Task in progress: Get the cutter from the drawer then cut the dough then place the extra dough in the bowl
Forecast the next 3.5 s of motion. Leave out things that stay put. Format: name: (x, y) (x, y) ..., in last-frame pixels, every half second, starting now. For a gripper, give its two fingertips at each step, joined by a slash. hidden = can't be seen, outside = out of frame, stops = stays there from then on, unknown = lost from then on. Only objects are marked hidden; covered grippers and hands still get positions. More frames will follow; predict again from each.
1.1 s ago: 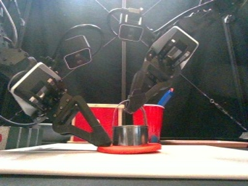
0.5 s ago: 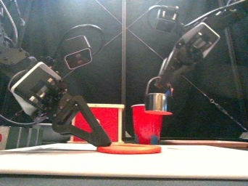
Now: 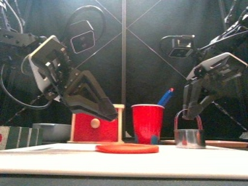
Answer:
red dough: (127, 148) (127, 148) (127, 148) (127, 148) (128, 143) (115, 131) (80, 117) (53, 106)
left gripper: (114, 120)/(117, 116) (117, 129)/(120, 126) (120, 139)/(123, 136) (122, 145)/(125, 142) (124, 135)/(127, 132) (113, 113)/(116, 111) (81, 102)/(84, 100) (55, 92)/(58, 90)
right gripper: (190, 119)/(184, 118) (185, 116)/(180, 115) (180, 113)/(175, 111) (177, 111)/(171, 110) (176, 112)/(171, 111) (177, 113)/(171, 112) (178, 115)/(171, 115) (179, 116)/(171, 117)

